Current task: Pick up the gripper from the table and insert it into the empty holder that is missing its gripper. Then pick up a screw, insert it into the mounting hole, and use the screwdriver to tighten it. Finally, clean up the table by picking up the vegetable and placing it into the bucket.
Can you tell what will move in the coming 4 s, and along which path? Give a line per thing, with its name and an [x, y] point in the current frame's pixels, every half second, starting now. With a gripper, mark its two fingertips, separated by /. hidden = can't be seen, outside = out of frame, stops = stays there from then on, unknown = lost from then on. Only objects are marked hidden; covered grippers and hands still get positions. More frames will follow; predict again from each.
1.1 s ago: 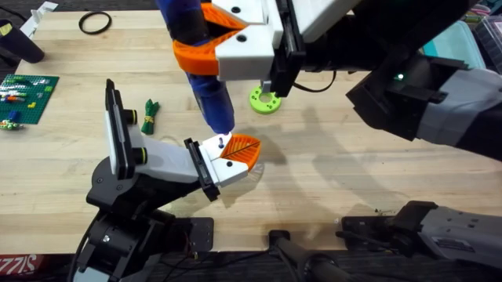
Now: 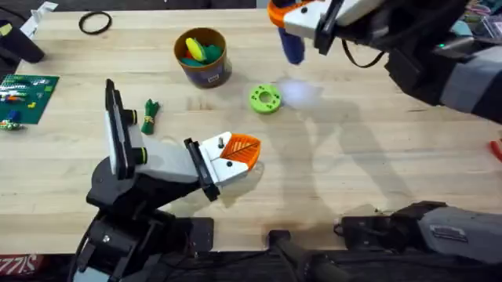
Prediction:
blue electric screwdriver: [285, 22] [301, 57] [308, 68] [312, 73] [317, 77] stops
left gripper: [260, 141]/[260, 143] [260, 141]/[260, 143] [259, 140]/[260, 142] [258, 138]/[259, 140] [257, 136]/[257, 138] [255, 132]/[256, 135] [255, 132]/[256, 135] [253, 131]/[255, 134] [238, 117]/[244, 124]
right gripper: [268, 11]/[283, 2] [296, 62]/[306, 52] [305, 77]/[315, 68] [309, 83]/[320, 75] [312, 90]/[325, 82] [314, 90]/[327, 82] [315, 90]/[328, 82] [315, 91]/[330, 83] [322, 94]/[354, 80]

